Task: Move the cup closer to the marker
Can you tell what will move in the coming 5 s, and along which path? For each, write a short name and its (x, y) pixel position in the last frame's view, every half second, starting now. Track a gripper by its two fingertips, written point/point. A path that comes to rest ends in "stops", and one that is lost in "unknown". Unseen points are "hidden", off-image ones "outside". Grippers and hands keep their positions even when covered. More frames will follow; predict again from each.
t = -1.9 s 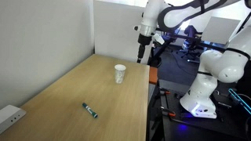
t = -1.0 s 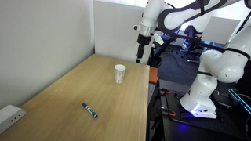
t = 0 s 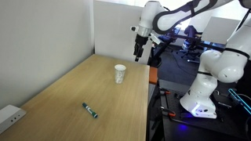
gripper: (134, 55)/(136, 61) (131, 55)/(133, 60) (126, 59)/(128, 64) (121, 62)/(124, 68) (120, 64)/(122, 69) (120, 67)/(123, 72) (120, 68)/(123, 73) (120, 68)/(123, 73) (120, 68)/(123, 74) (121, 70)/(123, 75) (122, 73)/(122, 75)

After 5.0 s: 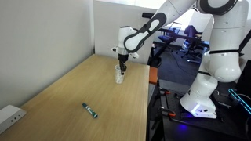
white patterned paper cup: (120, 74) (121, 74) (120, 75) (117, 76) (114, 78) (110, 80) (106, 82) (103, 83) (100, 85) (98, 86) (94, 89)
gripper: (122, 73)/(122, 75) (122, 73)/(122, 74) (121, 74)/(121, 75) (119, 76)/(120, 77) (116, 78)/(117, 79) (112, 79)/(113, 80) (109, 81)/(110, 82) (106, 82)/(107, 83) (103, 83)/(105, 84) (101, 85)/(103, 86) (98, 88)/(99, 89)

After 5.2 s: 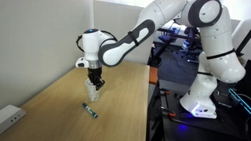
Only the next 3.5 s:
gripper: (96, 89)/(97, 90) (93, 91)/(94, 92) (92, 94)/(97, 98) (91, 94)/(95, 98) (88, 91)/(93, 96) (84, 87)/(89, 93) (83, 81)/(90, 90) (85, 74)/(90, 86)

